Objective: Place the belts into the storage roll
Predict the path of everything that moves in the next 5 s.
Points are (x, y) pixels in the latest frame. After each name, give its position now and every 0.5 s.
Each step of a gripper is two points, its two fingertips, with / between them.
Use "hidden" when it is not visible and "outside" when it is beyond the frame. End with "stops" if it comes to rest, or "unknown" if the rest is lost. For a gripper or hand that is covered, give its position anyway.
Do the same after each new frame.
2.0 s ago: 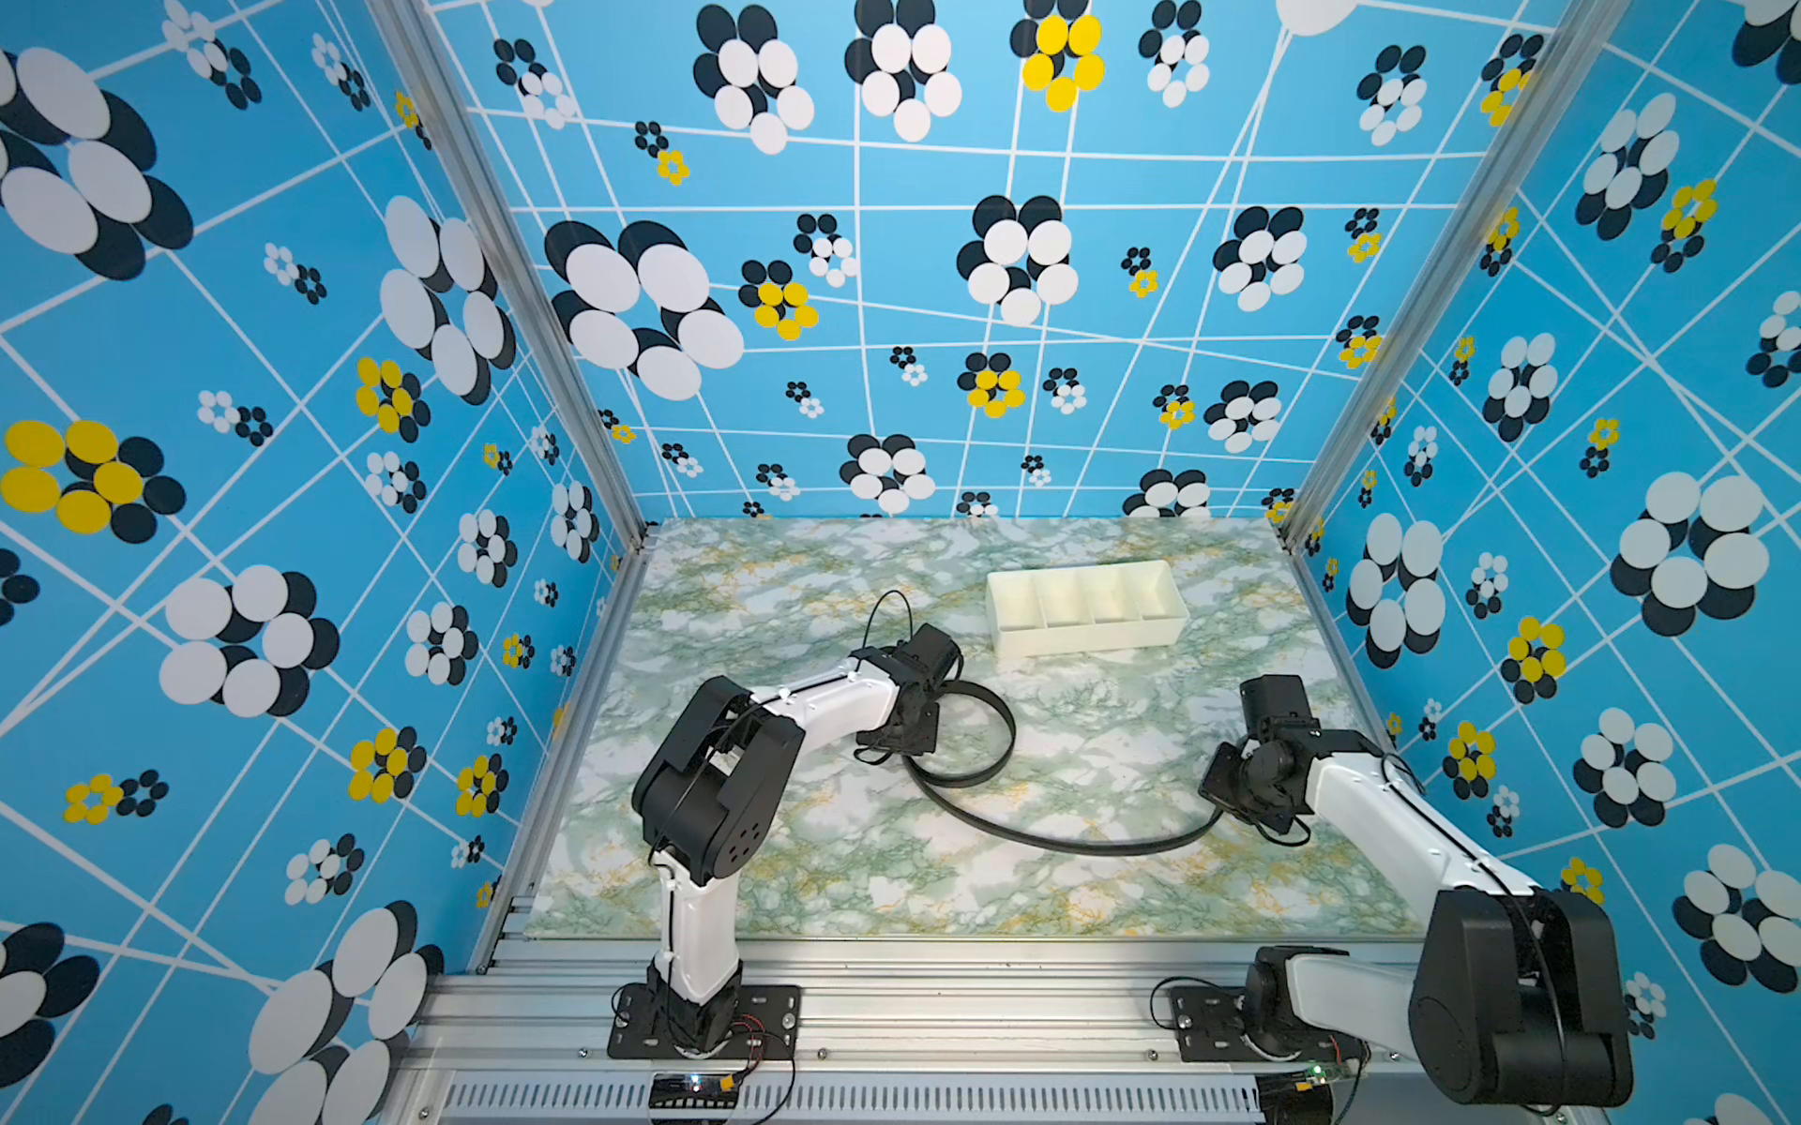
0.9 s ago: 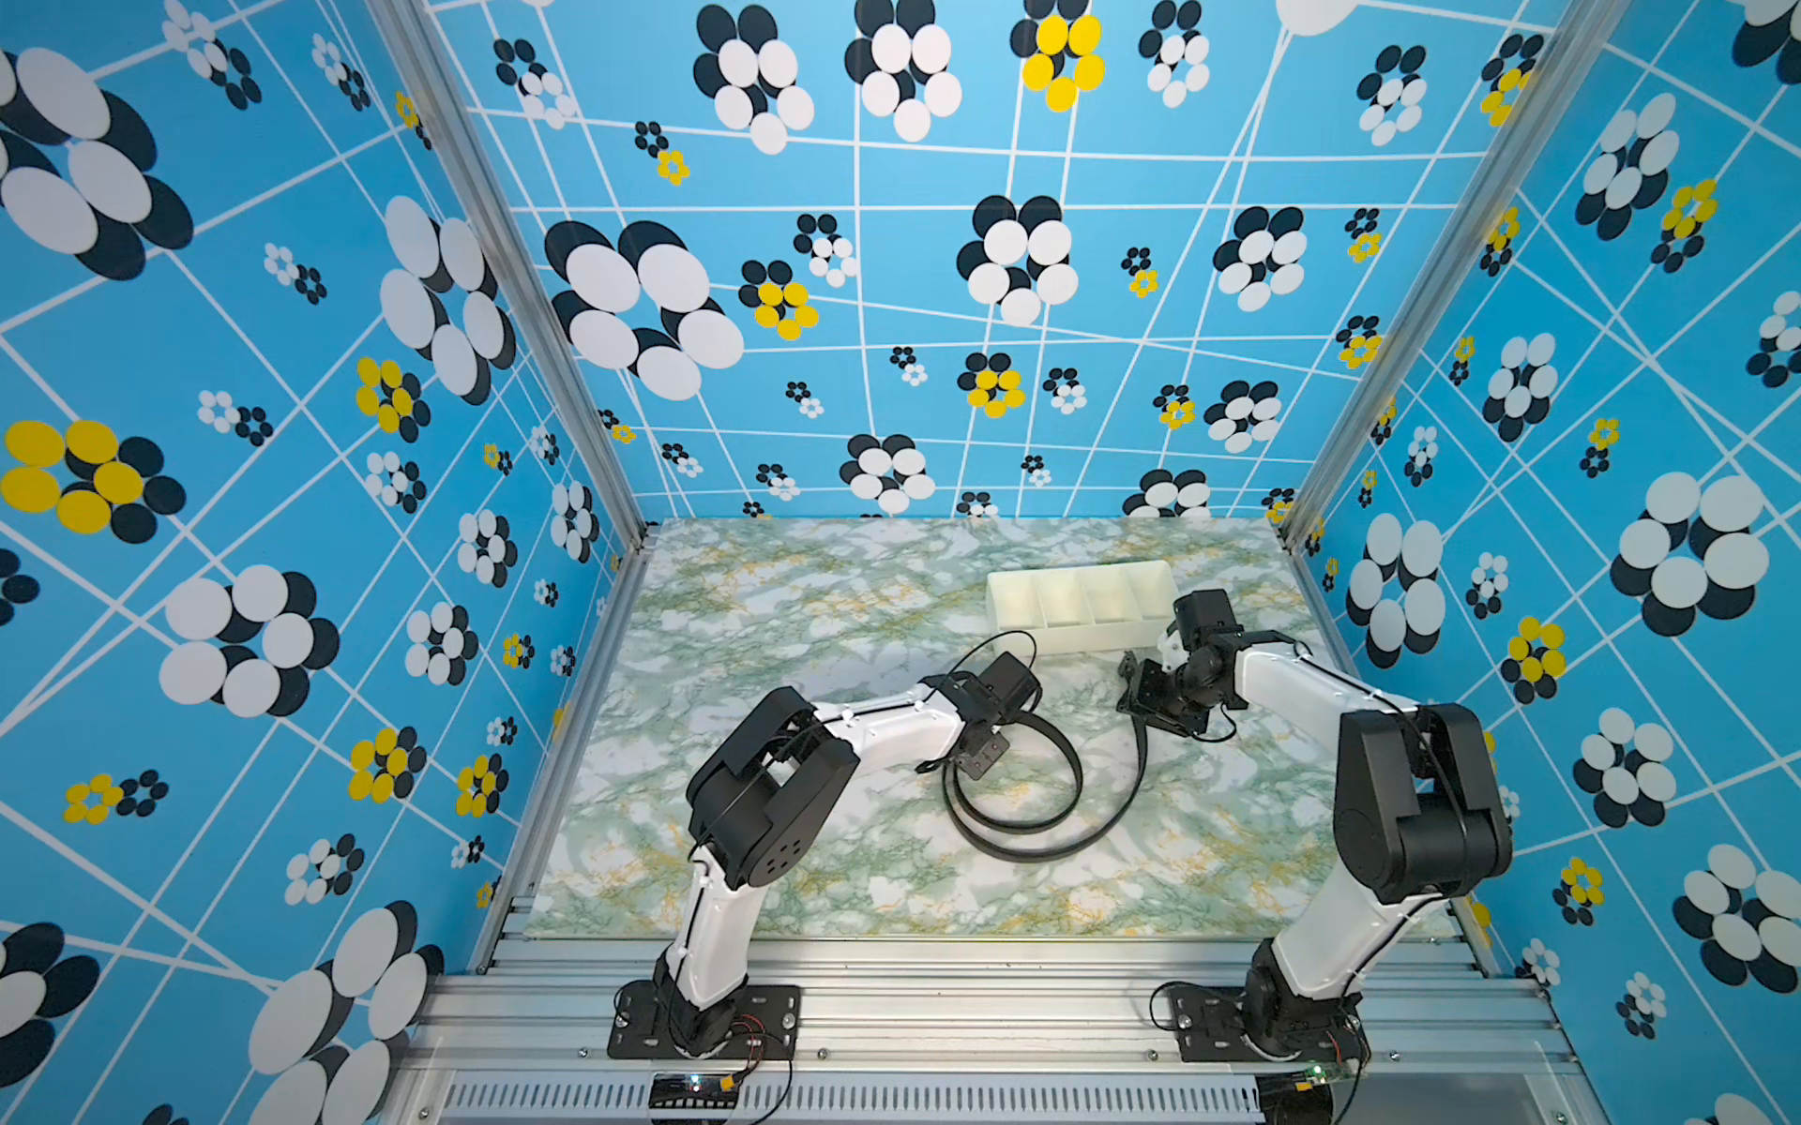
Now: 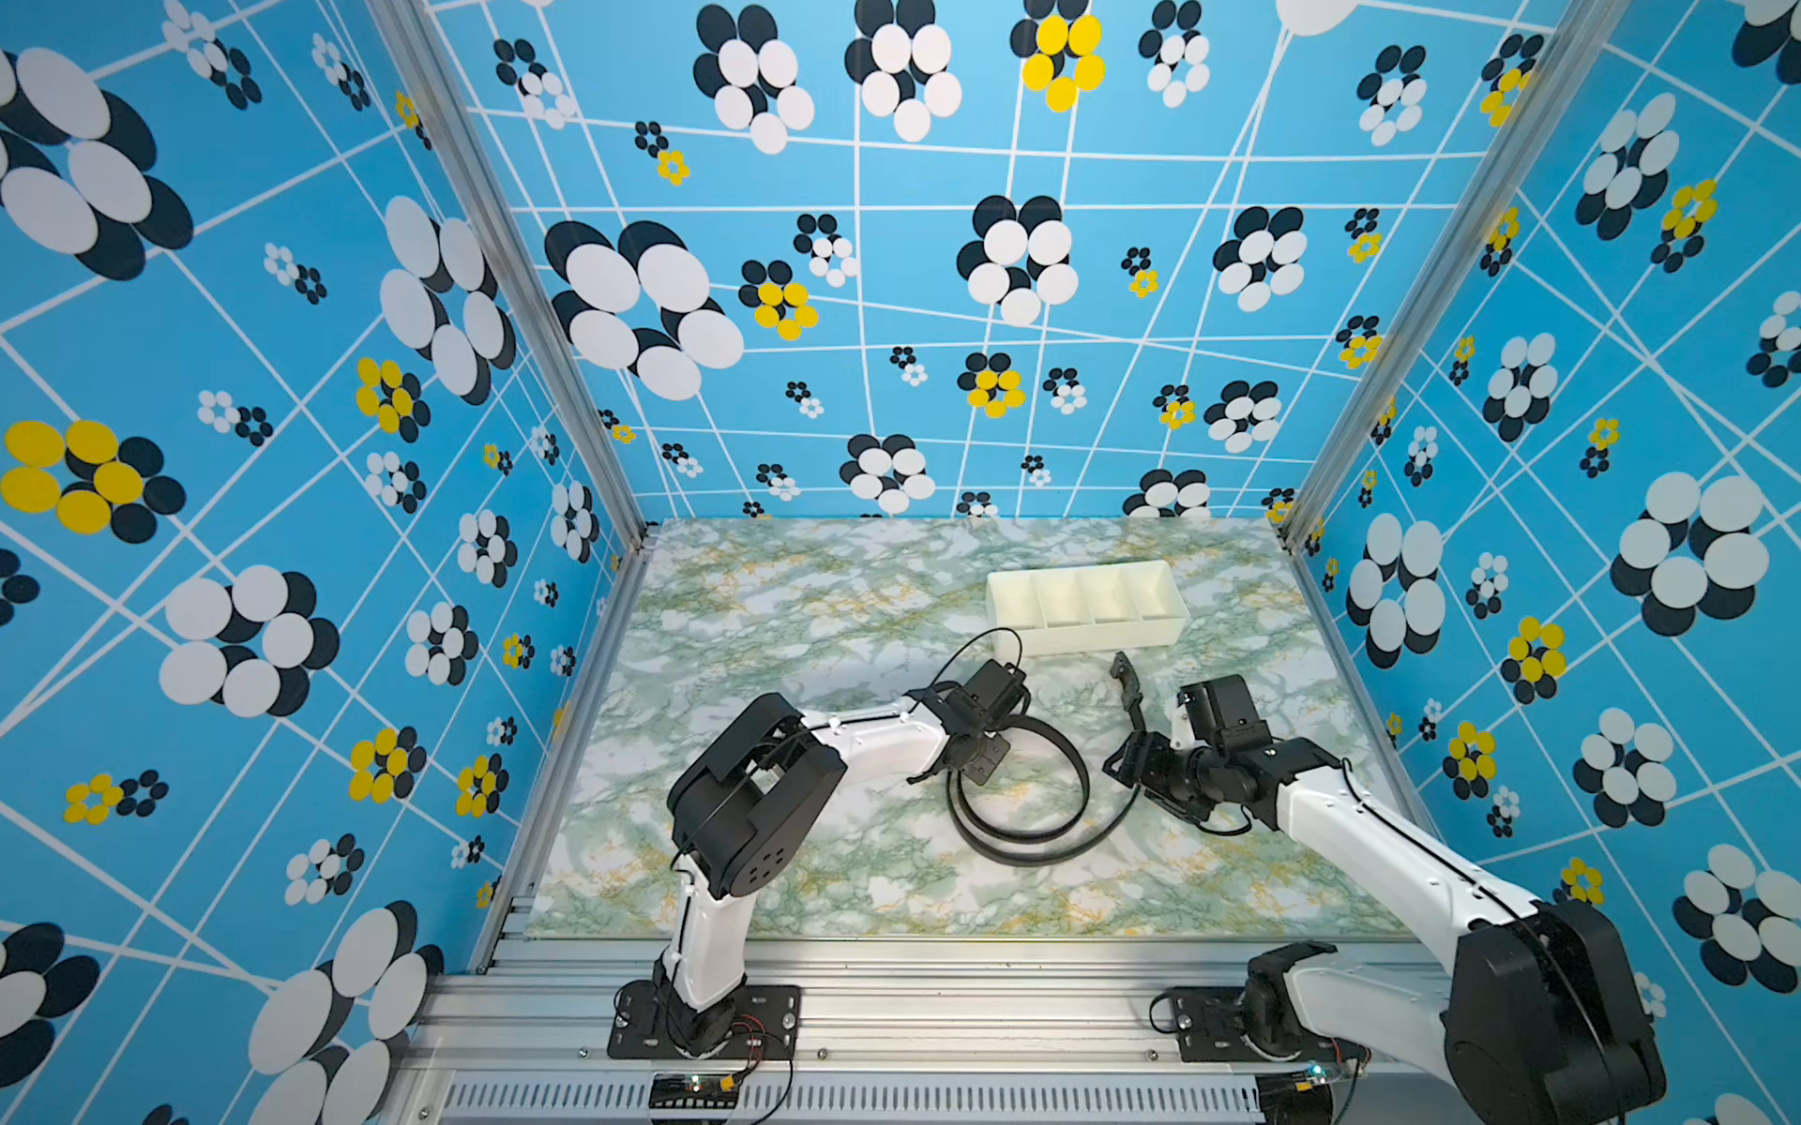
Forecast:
robot's left gripper: (968, 741)/(981, 751) (984, 741)/(998, 752) (997, 735)/(1011, 746) (981, 719)/(1000, 733) (912, 698)/(945, 698) (907, 764)/(940, 754) (918, 783)/(953, 767) (932, 788)/(966, 772) (955, 768)/(960, 767) stops
robot's right gripper: (1107, 767)/(1145, 790) (1089, 777)/(1126, 801) (1077, 780)/(1086, 784) (1085, 779)/(1090, 780) (1086, 776)/(1090, 777) (1085, 782)/(1090, 784) (1086, 789)/(1091, 791) (1077, 785)/(1081, 787) (1061, 763)/(1100, 776) (1094, 747)/(1122, 758) (1095, 764)/(1108, 769)

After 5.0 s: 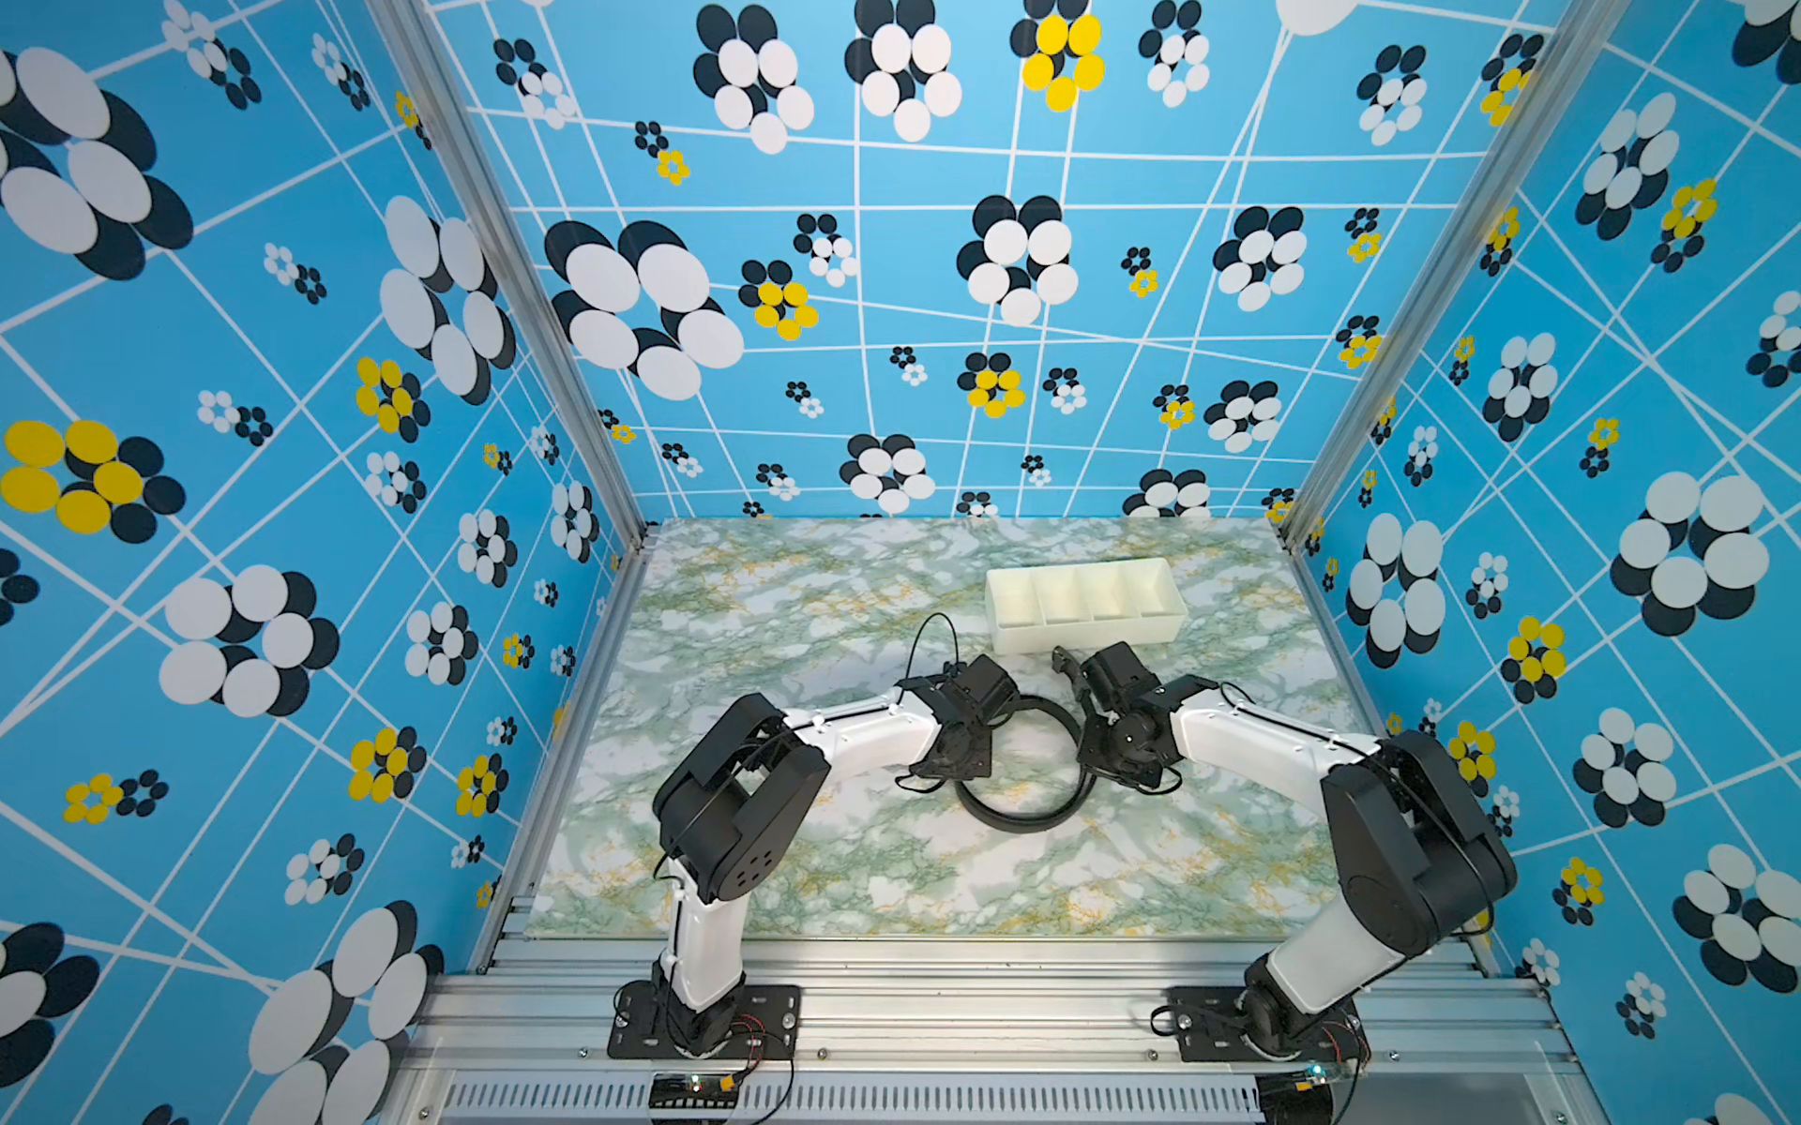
robot's left gripper: (955, 763)/(962, 763) (945, 752)/(951, 753) (937, 739)/(943, 739) (944, 737)/(950, 737) (940, 736)/(950, 737) (931, 732)/(941, 733) (927, 729)/(937, 731) (922, 726)/(932, 727) (922, 725)/(928, 726) (925, 725)/(931, 727) (940, 728)/(945, 732)
robot's right gripper: (1095, 764)/(1108, 769) (1100, 768)/(1100, 768) (1118, 787)/(1119, 788) (1131, 791)/(1131, 792) (1149, 806)/(1150, 807) (1166, 818)/(1167, 818) (1195, 828)/(1196, 829) (1213, 832)/(1214, 833) (1214, 831)/(1215, 832) (1197, 764)/(1198, 764) (1174, 704)/(1209, 725)

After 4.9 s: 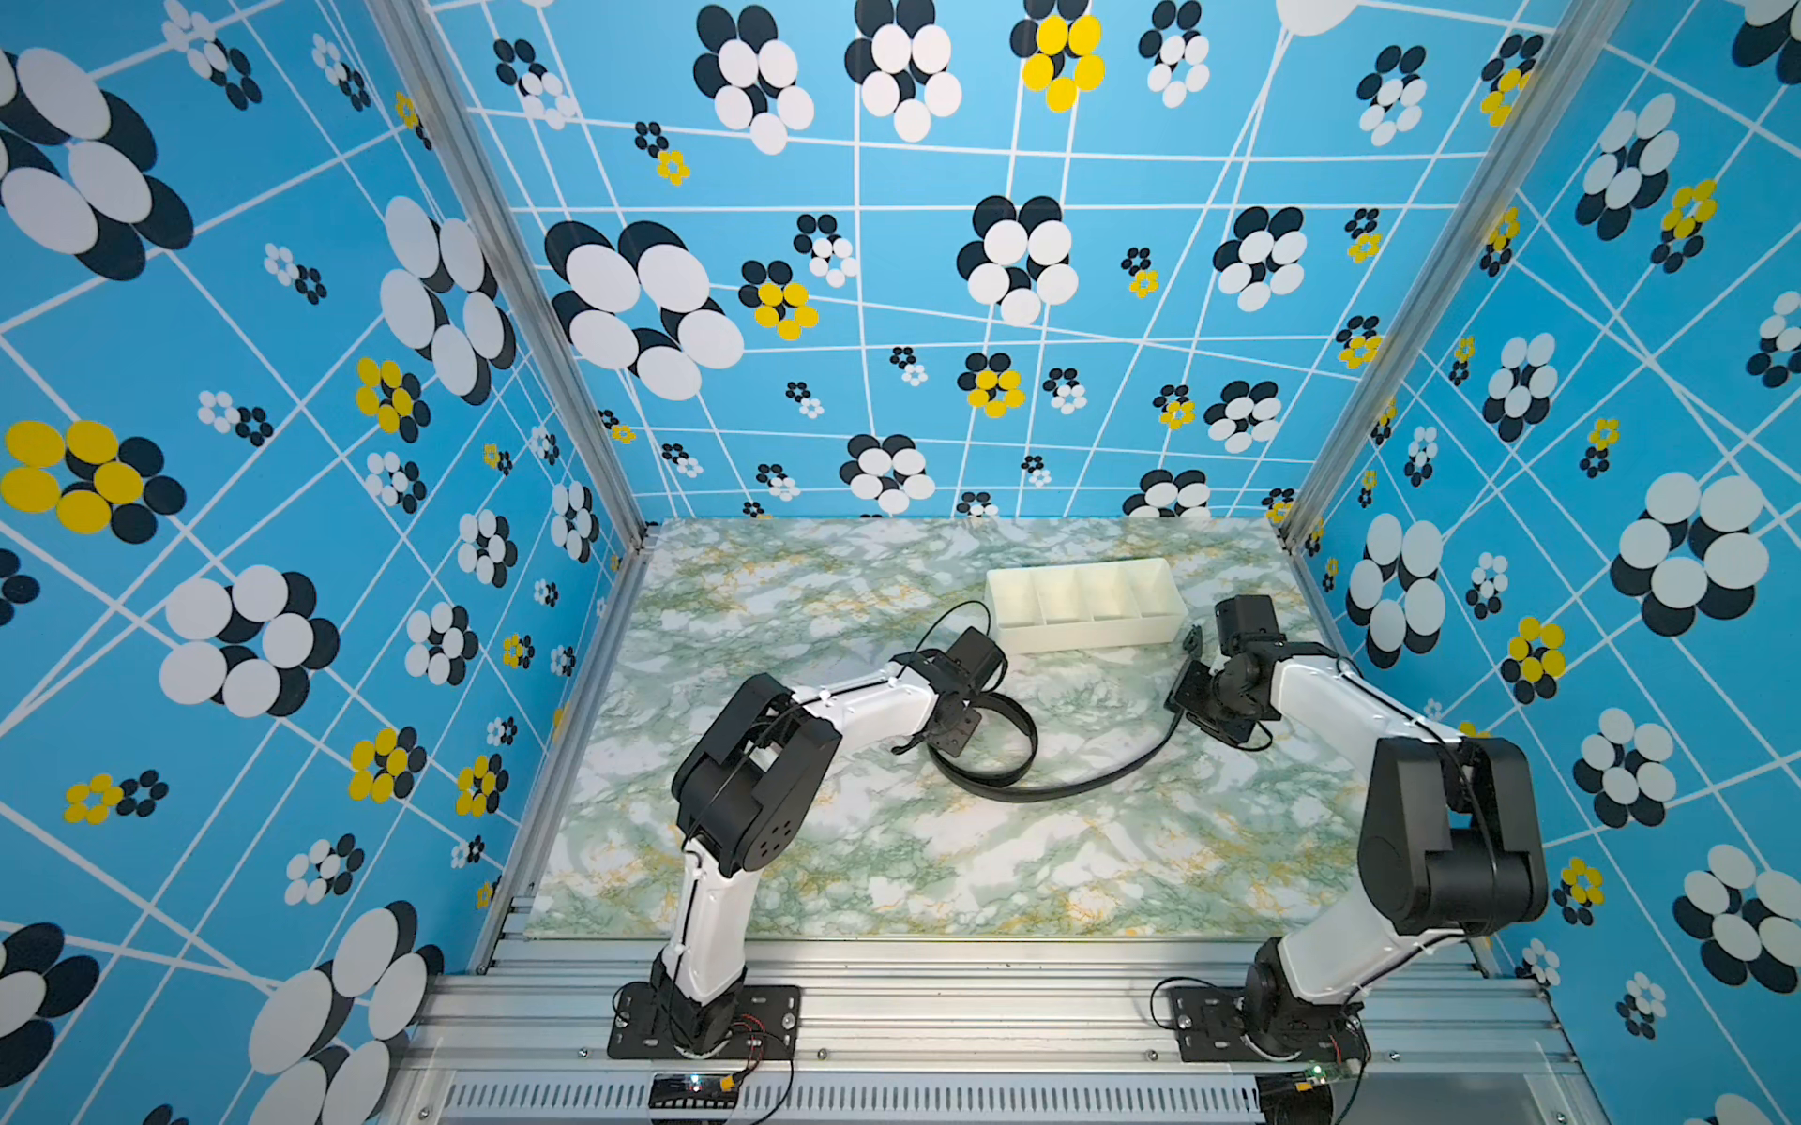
black leather belt: (1044, 737) (1054, 753) (1066, 770) (1071, 775) (1071, 770) (1073, 763) (1087, 770) (1081, 795) (1051, 820) (1058, 828) (1052, 793)
robot's left gripper: (936, 725)/(941, 728) (960, 739)/(964, 743) (996, 764)/(1001, 769) (1018, 762)/(1023, 767) (1029, 755)/(1033, 761) (1000, 738)/(1021, 753) (1015, 725)/(1040, 739) (959, 650)/(988, 656) (1008, 618)/(1036, 628) (1042, 663)/(1067, 683) (982, 697)/(1009, 714)
robot's right gripper: (1168, 705)/(1201, 725) (1135, 775)/(1167, 799) (1096, 773)/(1125, 798) (1074, 773)/(1104, 793) (1086, 784)/(1090, 786) (1092, 791)/(1098, 793) (1117, 796)/(1123, 799) (1102, 818)/(1108, 818) (1087, 834)/(1093, 831) (1102, 843)/(1108, 841) (1112, 792)/(1118, 792)

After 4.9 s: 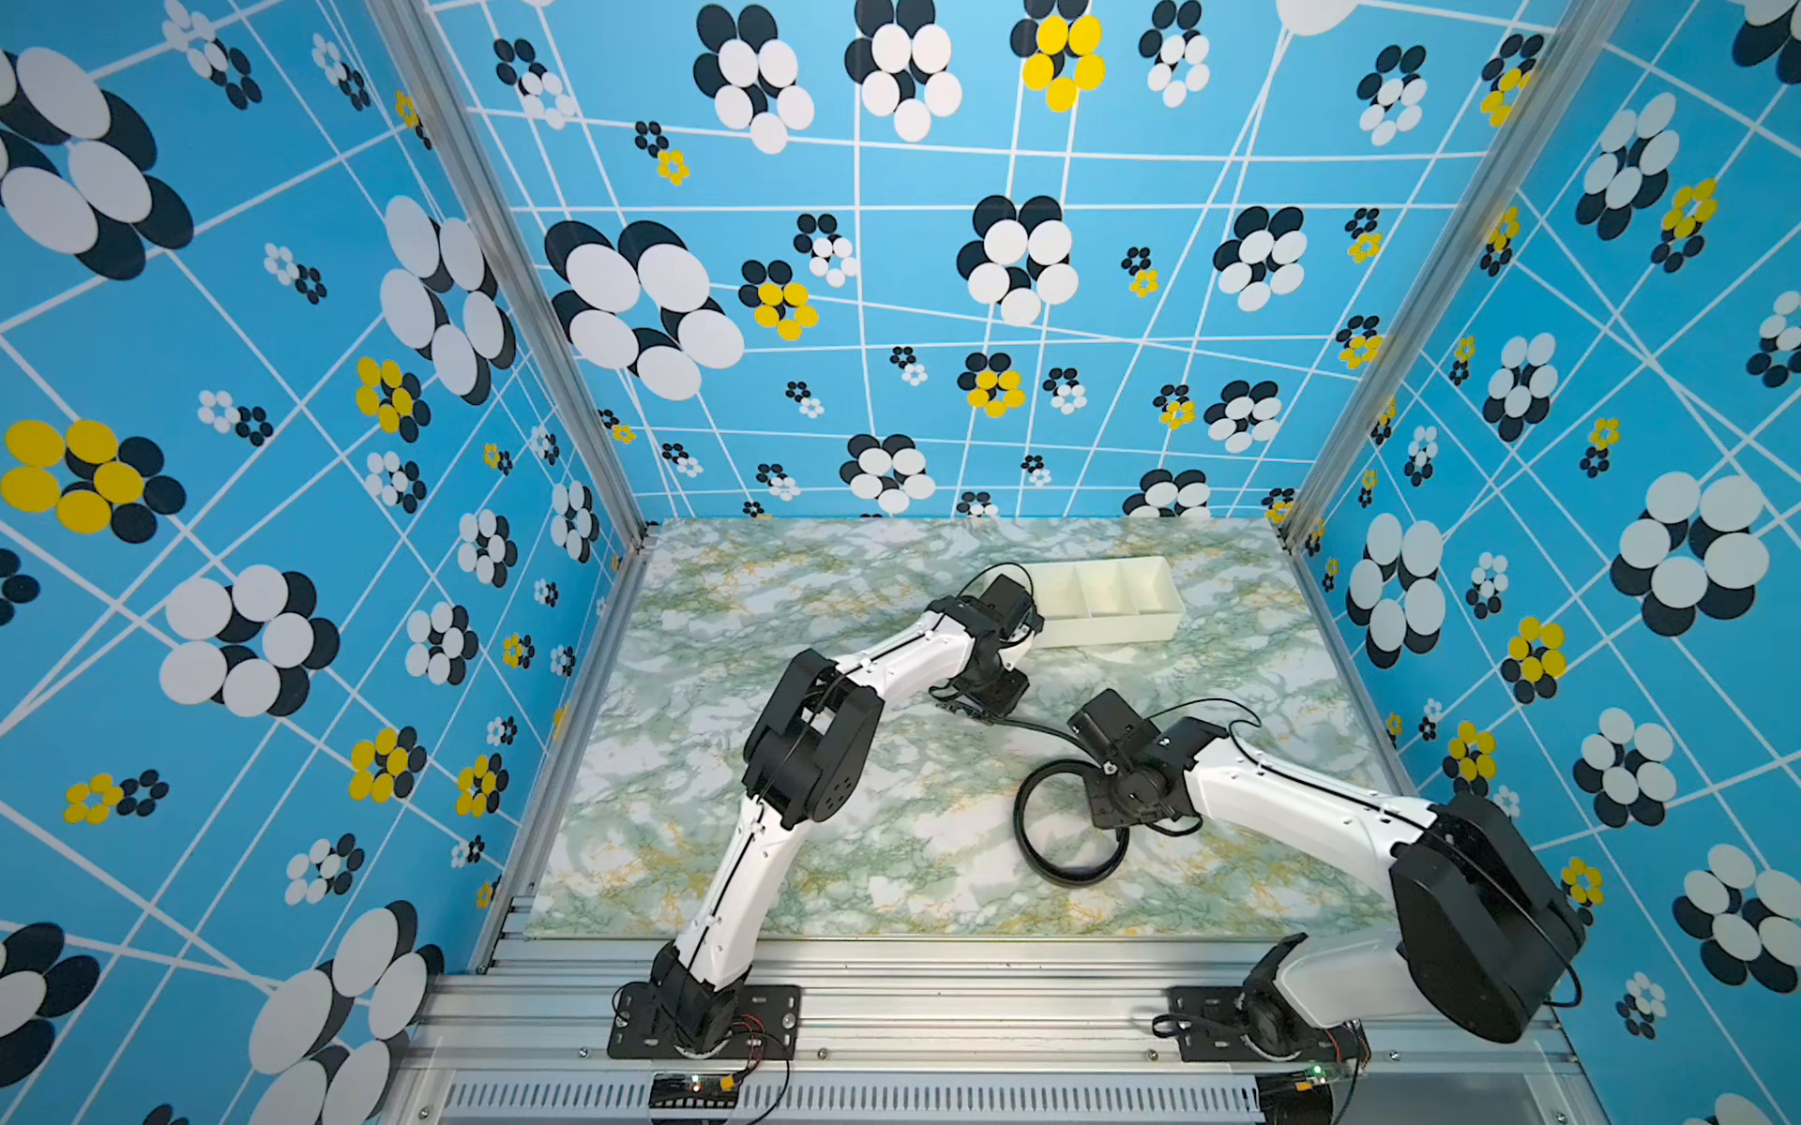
black leather belt: (1055, 799) (1041, 768) (1032, 758) (1022, 750) (1011, 747) (1003, 745) (997, 737) stops
robot's left gripper: (987, 692)/(1013, 710) (965, 724)/(994, 736) (945, 769)/(978, 771) (918, 745)/(951, 742) (927, 709)/(961, 704) (932, 717)/(962, 713) (930, 722)/(942, 723) (927, 722)/(938, 723) (926, 722)/(937, 723) (916, 727)/(927, 728) (906, 729)/(917, 730)
robot's right gripper: (1113, 804)/(1120, 803) (1097, 763)/(1103, 763) (1081, 746)/(1088, 746) (1060, 733)/(1066, 732) (1049, 728)/(1054, 726) (1044, 721)/(1050, 720) (1041, 714)/(1048, 712) (1047, 714)/(1053, 713) (1048, 715)/(1064, 714) stops

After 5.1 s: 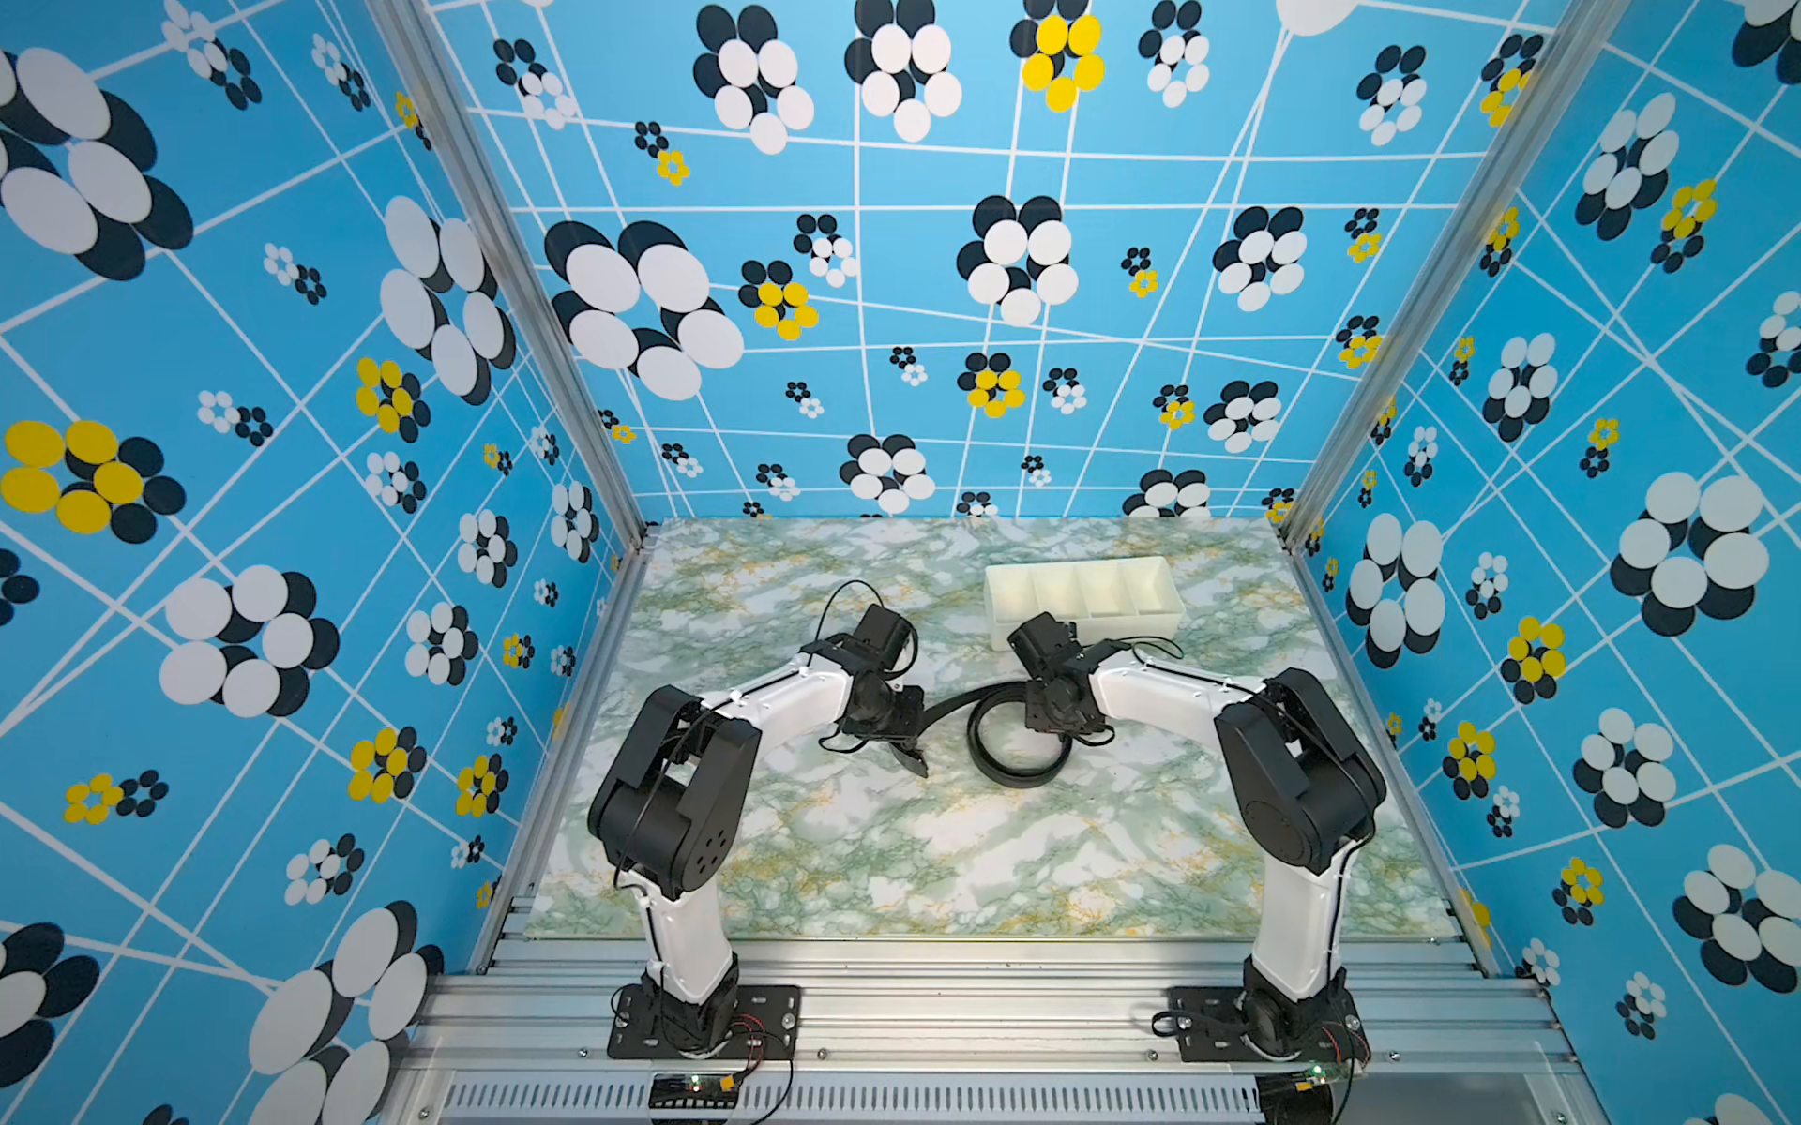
black leather belt: (996, 731) (996, 720) (996, 714) (999, 716) (1006, 720) (1036, 720) (1033, 717) (1019, 720) (1005, 725) (990, 730) (979, 734)
robot's left gripper: (901, 730)/(912, 730) (880, 732)/(891, 732) (855, 735)/(866, 734) (851, 744)/(862, 742) (870, 758)/(881, 757) (986, 793)/(998, 795) (975, 791)/(1004, 791) (943, 721)/(976, 721) (935, 715)/(969, 716) (934, 717)/(968, 718) (902, 705)/(945, 707)
robot's right gripper: (1050, 716)/(1071, 717) (1063, 712)/(1083, 714) (1082, 712)/(1095, 715) (1081, 712)/(1098, 716) (1086, 713)/(1091, 714) (1094, 707)/(1100, 709) (1090, 706)/(1096, 708) (1073, 708)/(1079, 709) (1030, 720)/(1036, 720) stops

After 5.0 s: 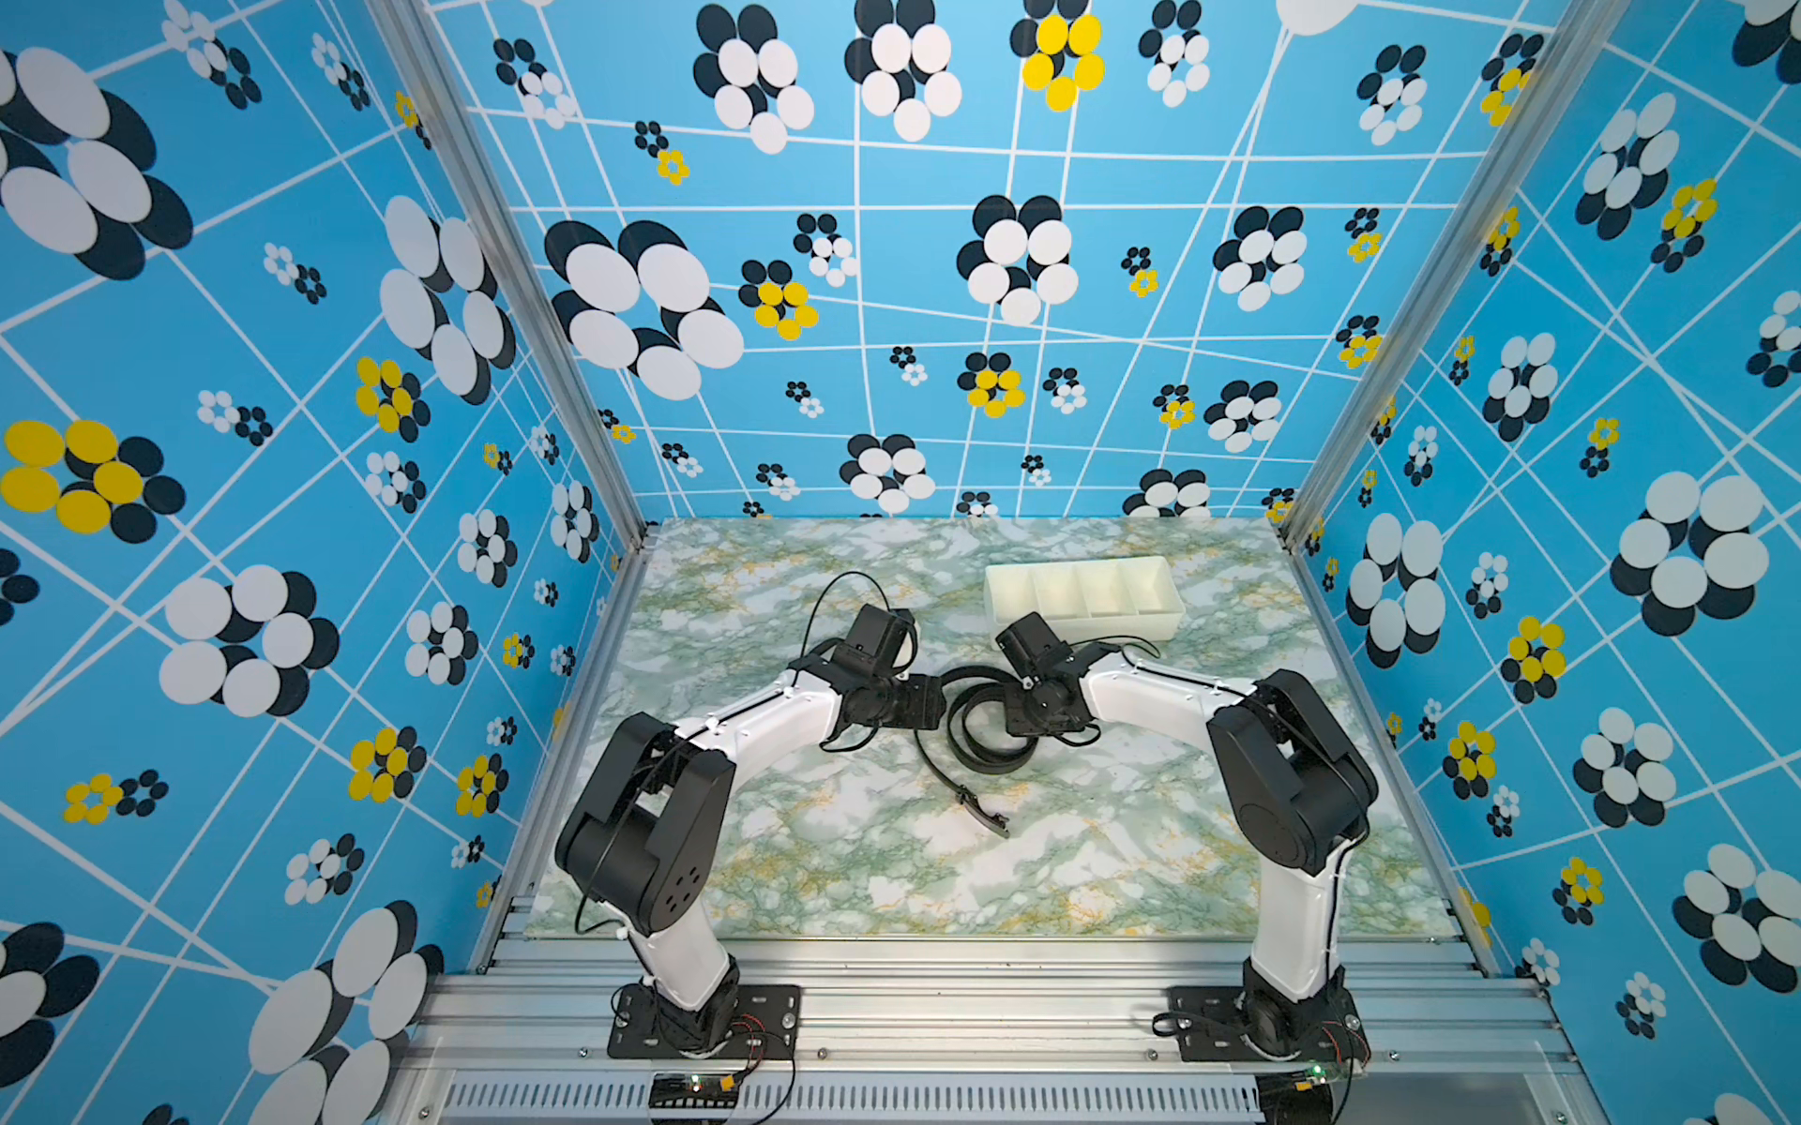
robot's right gripper: (1024, 722)/(1030, 722) (1008, 721)/(1014, 720) (1004, 720)/(1010, 720) (998, 720)/(1003, 720) (984, 727)/(1011, 725) (1010, 740)/(1052, 732) (974, 803)/(1003, 775) (971, 841)/(996, 805) (982, 820)/(990, 808) (996, 820)/(1001, 814) (1009, 832)/(1014, 826)

